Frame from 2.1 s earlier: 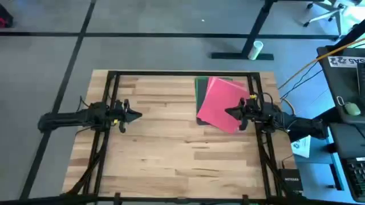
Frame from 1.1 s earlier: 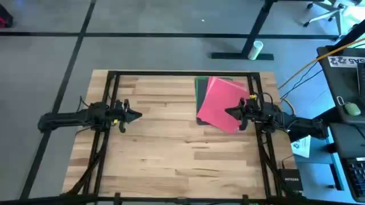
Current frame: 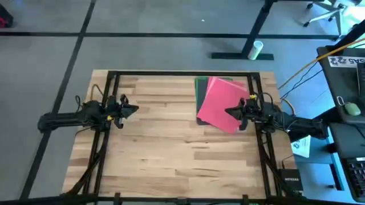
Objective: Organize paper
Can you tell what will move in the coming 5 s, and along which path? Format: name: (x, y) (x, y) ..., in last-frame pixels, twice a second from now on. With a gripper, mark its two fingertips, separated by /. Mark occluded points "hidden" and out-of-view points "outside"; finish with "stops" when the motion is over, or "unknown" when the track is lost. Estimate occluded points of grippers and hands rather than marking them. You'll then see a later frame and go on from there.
left gripper: (139, 108)/(139, 106) (155, 115)/(155, 114) (175, 117)/(175, 115) (186, 118)/(186, 114) (192, 119)/(193, 114) (195, 117)/(196, 112) (196, 119)/(197, 113) (196, 119)/(197, 114) (198, 120)/(198, 114) (202, 120)/(199, 113) (202, 119)/(200, 115)

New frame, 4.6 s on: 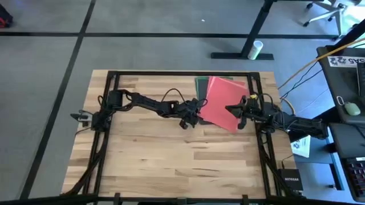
red paper sheet: (225, 104) (225, 104) (214, 103) (200, 103) (185, 103) (175, 103) (166, 103) (160, 104) (167, 107) stops
left gripper: (202, 120)/(200, 113) (202, 119)/(200, 115) (193, 118)/(192, 115) (181, 117)/(180, 115) (169, 116)/(169, 115) (158, 118)/(158, 116) (148, 120)/(147, 118) (140, 122)/(139, 120) (144, 125)/(143, 120) (148, 121)/(146, 116) (156, 112)/(155, 109)

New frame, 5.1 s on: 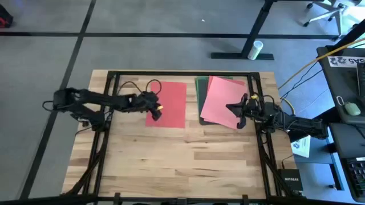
red paper sheet: (167, 104) (164, 104) (158, 103) (152, 103) (150, 104) (149, 104) (147, 104) (144, 104) (141, 104) (138, 104) (137, 104)
left gripper: (158, 109)/(157, 106) (158, 111)/(158, 108) (155, 112)/(154, 109) (151, 112)/(151, 110) (151, 116)/(151, 113) (152, 124)/(152, 121) (148, 128)/(148, 126) (144, 128)/(144, 125) (140, 128)/(140, 126) (136, 129)/(136, 127) (133, 129)/(134, 127)

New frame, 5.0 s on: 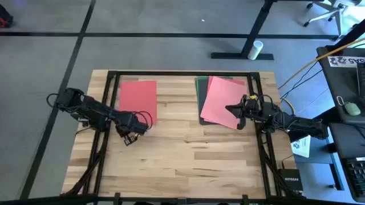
left gripper: (133, 129)/(134, 127) (134, 124)/(135, 122) (140, 121)/(140, 119) (144, 114)/(144, 112) (143, 108)/(144, 105) (143, 106)/(143, 103) (142, 105)/(143, 102) (142, 103)/(143, 101) (150, 103)/(151, 100) (167, 109)/(167, 104) (183, 115)/(184, 109)

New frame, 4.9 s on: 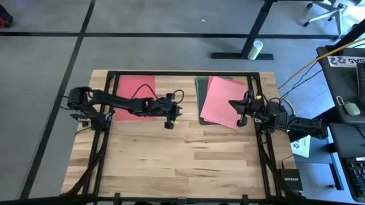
pink paper sheet: (225, 102) (225, 102) (225, 102) (225, 102) (225, 102) (225, 102) (224, 102) (222, 102) (205, 109) (187, 116) (170, 124)
left gripper: (181, 115)/(182, 108) (192, 116)/(193, 110) (198, 118)/(199, 111) (200, 119)/(200, 112) (203, 120)/(201, 113) (204, 120)/(202, 114) (204, 120)/(202, 116) (200, 118)/(199, 117) (187, 128)/(186, 126) (174, 138)/(173, 136) (161, 149)/(160, 147)

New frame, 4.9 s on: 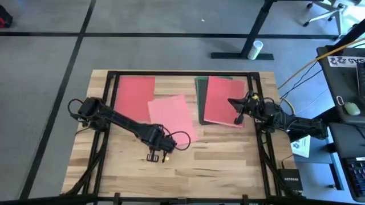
pink paper sheet: (173, 121) (161, 136) (145, 147) (136, 151) (131, 152) (129, 153) stops
left gripper: (164, 146)/(163, 143) (148, 163)/(148, 161) (134, 176)/(133, 174) (121, 180)/(120, 178) (114, 179)/(112, 177) (111, 179)/(112, 175) (125, 177)/(128, 172) (146, 175)/(150, 170) (149, 178)/(152, 174) (148, 180)/(150, 177) (146, 182)/(148, 180)
right gripper: (228, 99)/(228, 100) (226, 103)/(226, 104) (225, 105)/(225, 106) stops

